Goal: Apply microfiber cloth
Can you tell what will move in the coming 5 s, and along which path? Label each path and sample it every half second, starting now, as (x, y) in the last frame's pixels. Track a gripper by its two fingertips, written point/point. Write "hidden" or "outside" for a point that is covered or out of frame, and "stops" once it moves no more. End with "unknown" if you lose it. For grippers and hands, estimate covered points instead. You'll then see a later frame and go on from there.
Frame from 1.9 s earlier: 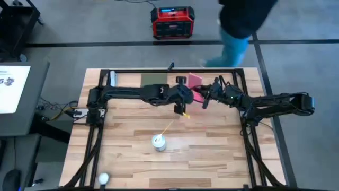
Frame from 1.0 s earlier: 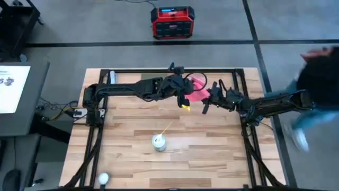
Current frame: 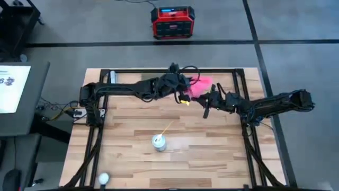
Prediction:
pink microfiber cloth: (200, 86) (200, 86) (200, 92) (199, 90) (198, 88) (196, 88) (189, 92) (171, 96) (160, 105) (149, 114) (145, 118)
left gripper: (194, 82)/(194, 83) (194, 83)/(194, 84) (195, 89)/(195, 90) (194, 85)/(194, 87) (194, 81)/(194, 83) (192, 80)/(192, 82) (183, 87)/(183, 88) (161, 91)/(161, 93) (151, 101)/(151, 103) (141, 111)/(140, 113) (137, 114)/(137, 116)
right gripper: (191, 99)/(192, 97) (194, 98)/(195, 96) (195, 98)/(196, 96) (194, 97)/(195, 96) (194, 97)/(195, 96) (193, 97)/(194, 95) (193, 97)/(194, 95) (194, 95)/(195, 93) (196, 94)/(197, 93) stops

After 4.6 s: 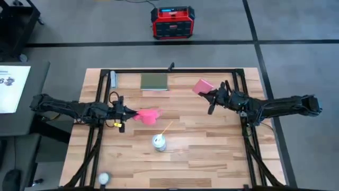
pink microfiber cloth: (147, 116) (144, 119) (146, 113) (146, 122) stops
pink smartphone: (203, 88) (203, 88) (203, 88) (203, 88) (204, 89) (211, 92) (218, 95) (213, 99) (208, 105) (201, 110) (195, 112)
right gripper: (198, 94)/(200, 92) (198, 94)/(200, 92) (198, 94)/(200, 92) (198, 94)/(200, 93) (200, 95)/(202, 93) (205, 98)/(207, 96) (210, 101)/(211, 99) (208, 106)/(209, 105) (205, 112)/(206, 111) (200, 116)/(201, 116) (195, 116)/(197, 117)

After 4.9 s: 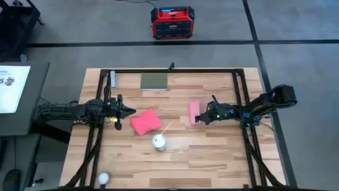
right gripper: (195, 117)/(197, 118) (195, 113)/(197, 114) (195, 111)/(197, 112) (199, 104)/(200, 104) (203, 99)/(203, 98) (209, 101)/(210, 100) (210, 107)/(210, 106) (211, 111)/(211, 109) (212, 112)/(212, 110) (212, 109)/(212, 108) (212, 108)/(212, 107)

